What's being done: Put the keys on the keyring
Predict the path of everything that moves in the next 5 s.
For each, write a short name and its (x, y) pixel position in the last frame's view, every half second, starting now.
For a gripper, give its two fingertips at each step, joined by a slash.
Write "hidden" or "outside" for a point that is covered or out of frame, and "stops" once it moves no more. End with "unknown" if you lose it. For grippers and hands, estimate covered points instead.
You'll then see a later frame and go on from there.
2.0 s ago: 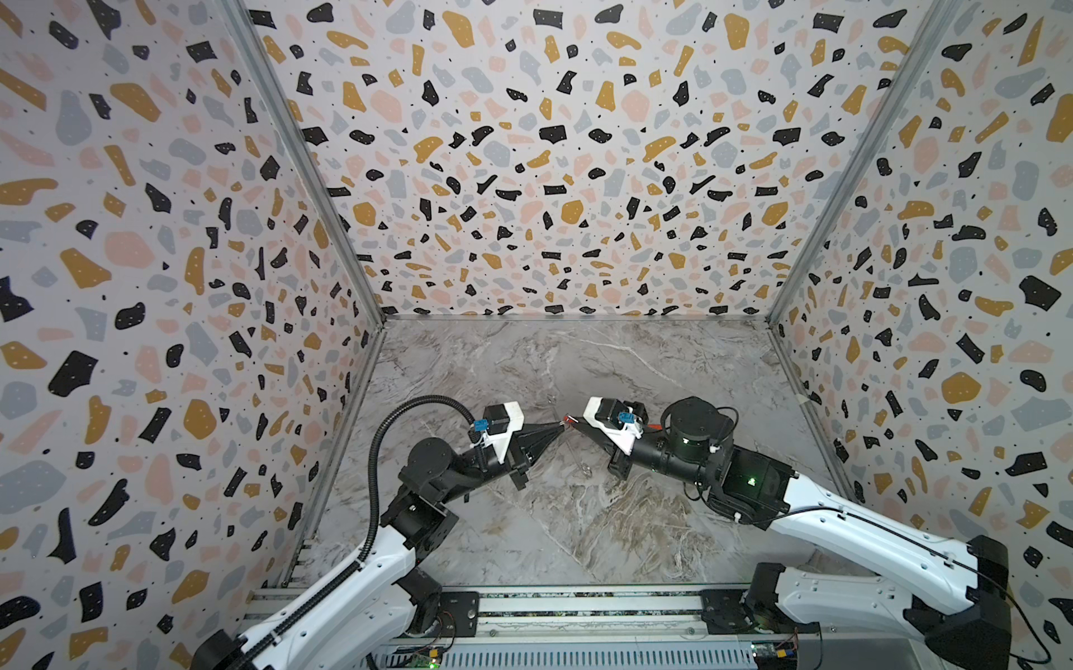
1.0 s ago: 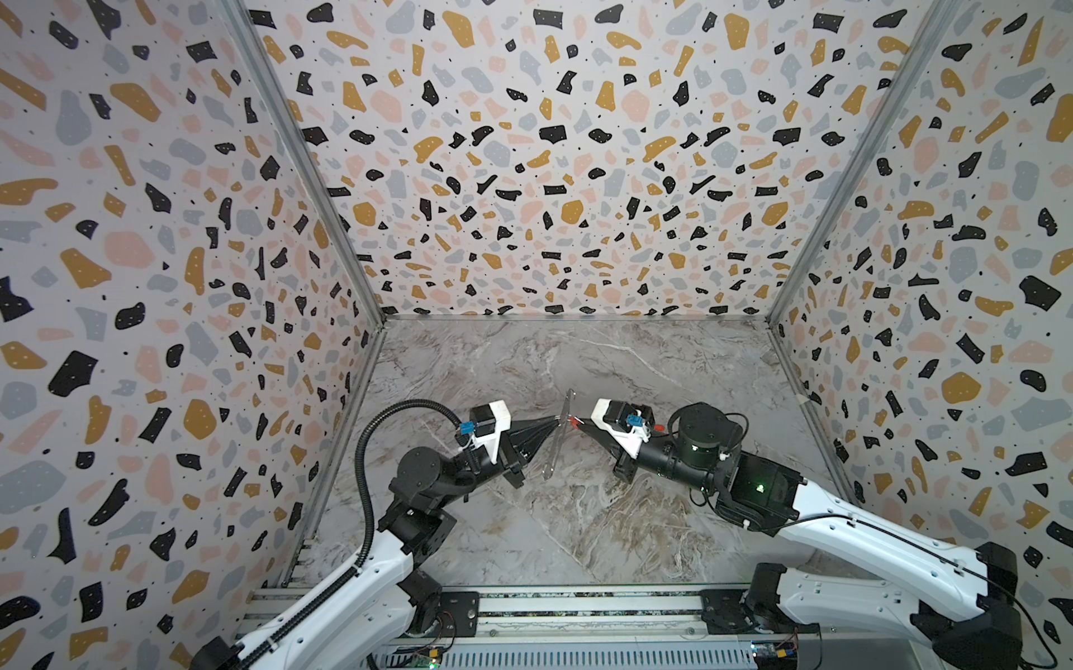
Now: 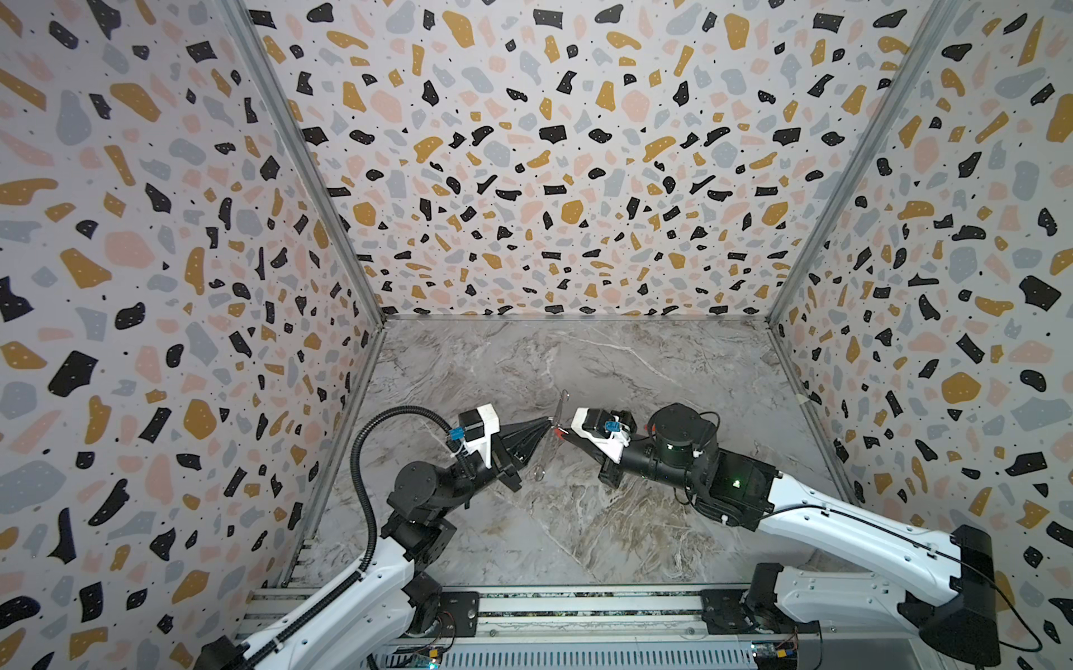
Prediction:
robot's left gripper: (547, 420)/(547, 420) (544, 419)/(544, 419) (542, 420)/(543, 420) (542, 420)/(542, 421) (541, 420)/(541, 420) (551, 424)/(551, 424) (554, 426)/(554, 427) (555, 428)/(555, 428) (560, 429)/(561, 430) stops

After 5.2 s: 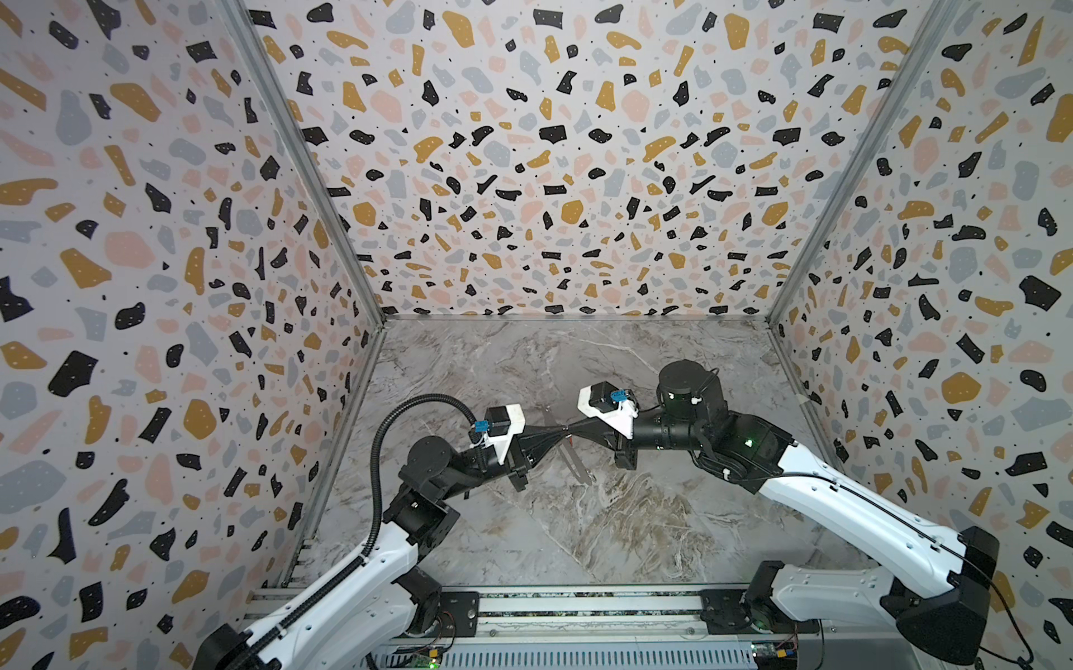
metal keyring plate with rings: (568, 447) (573, 449) (573, 452) (575, 454) (576, 453) (574, 441) (579, 408) (582, 389) (580, 382) (579, 392) (581, 409)
robot's left gripper: (566, 433)/(566, 433) (570, 433)/(570, 434) (573, 437)/(573, 437) (573, 438)/(573, 438) (573, 439)/(573, 439) (565, 422)/(572, 440) (554, 421)/(562, 436) (580, 439)/(588, 456) (577, 419)/(590, 433) (565, 420)/(578, 440) (550, 410)/(566, 428)
robot's right gripper: (568, 432)/(568, 432) (571, 437)/(573, 424) (573, 438)/(574, 433) (576, 441)/(576, 435) (576, 438)/(576, 438) (579, 428)/(579, 428) (586, 393)/(586, 393) (593, 367)/(593, 367) (588, 371)/(588, 371) (590, 385)/(590, 385) (592, 399)/(592, 399)

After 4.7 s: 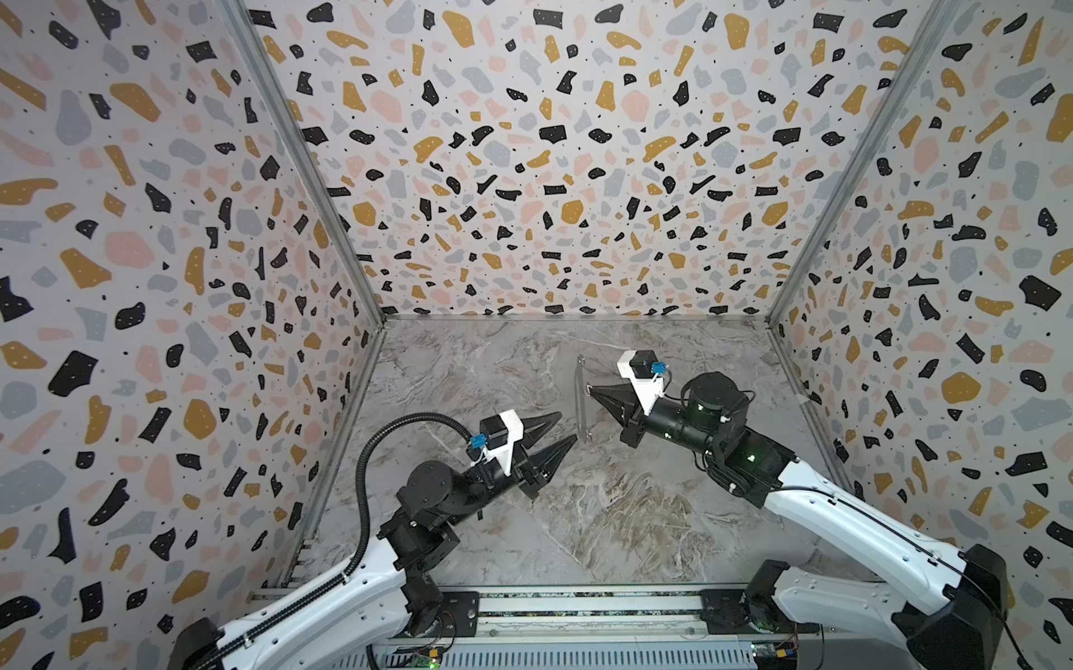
metal keyring plate with rings: (580, 399) (581, 417) (582, 432) (579, 438) (575, 441) (581, 440) (586, 440) (579, 448) (573, 456) (572, 448) (573, 435)
red-headed key: hidden hidden (586, 425) (584, 432) (583, 435) hidden hidden hidden (567, 456) hidden hidden
robot's left gripper: (560, 416)/(574, 435) (548, 400)/(564, 419) (570, 413)/(579, 429) (573, 418)/(579, 429) (580, 425)/(582, 429) (582, 421)/(582, 421) (583, 425)/(583, 425) (584, 428)/(584, 428) (583, 425)/(583, 426) (579, 417)/(579, 417) (575, 418)/(575, 418)
robot's right gripper: (591, 391)/(591, 391) (593, 408)/(593, 408) (593, 417)/(593, 417) (589, 424)/(589, 424) (586, 428)/(586, 427) (587, 420)/(587, 420) (594, 418)/(596, 404) (591, 426)/(593, 416) (578, 443)/(579, 436) (562, 456)/(562, 453) (576, 442)/(583, 425)

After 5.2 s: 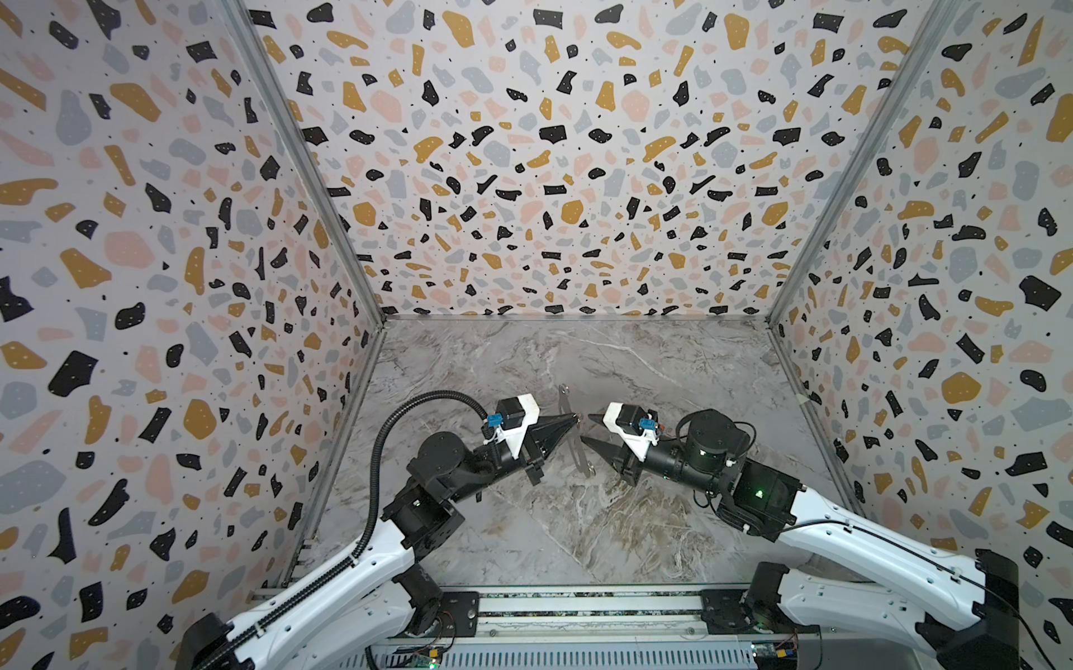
metal keyring plate with rings: (573, 430) (577, 443) (562, 454) (551, 459) (558, 461) (564, 455) (567, 453) (568, 454) (572, 456) (577, 457) (568, 444)
robot's left gripper: (575, 418)/(575, 419) (576, 420)/(576, 420) (573, 419)/(573, 419) (571, 417)/(571, 417) (562, 415)/(562, 415) (553, 424)/(556, 428) (563, 433)/(569, 443) (564, 432)/(574, 449) (564, 433)/(574, 451) (565, 437)/(574, 454) (569, 440)/(569, 442)
robot's right gripper: (580, 437)/(588, 418) (571, 438)/(576, 426) (569, 440)/(569, 439) (556, 462)/(556, 461) (563, 451)/(563, 450) (571, 441)/(571, 441) stops

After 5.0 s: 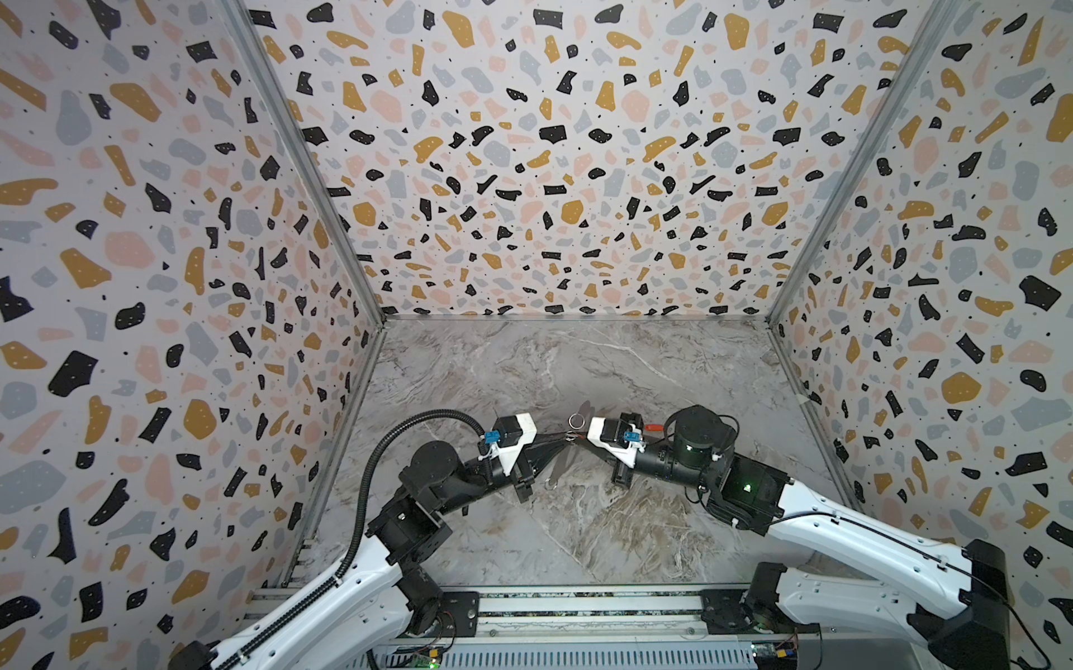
metal keyring plate with rings: (568, 444) (572, 441) (575, 437) (574, 426) (575, 422) (573, 424) (540, 389) (533, 407) (551, 417) (557, 424) (558, 427)
red-headed key: (577, 435) (580, 433) (582, 428) (583, 419) (582, 416) (582, 420) (560, 390) hidden (558, 410) hidden hidden
robot's left gripper: (569, 440)/(569, 442) (568, 436)/(568, 436) (570, 428)/(570, 428) (567, 415)/(568, 416) (566, 408)/(567, 408) (563, 410)/(564, 410) (546, 395)/(546, 395) (534, 387)/(535, 387) (552, 404)/(552, 404) (561, 409)/(562, 410) (564, 412)/(565, 412)
robot's right gripper: (570, 439)/(570, 438) (572, 432)/(572, 431) (581, 426)/(581, 425) (583, 413)/(583, 413) (588, 415)/(589, 414) (587, 419)/(587, 418) (587, 430)/(595, 418) (590, 409)/(604, 389) (579, 421)/(584, 406) (573, 427)/(578, 412) (568, 421)/(573, 406)

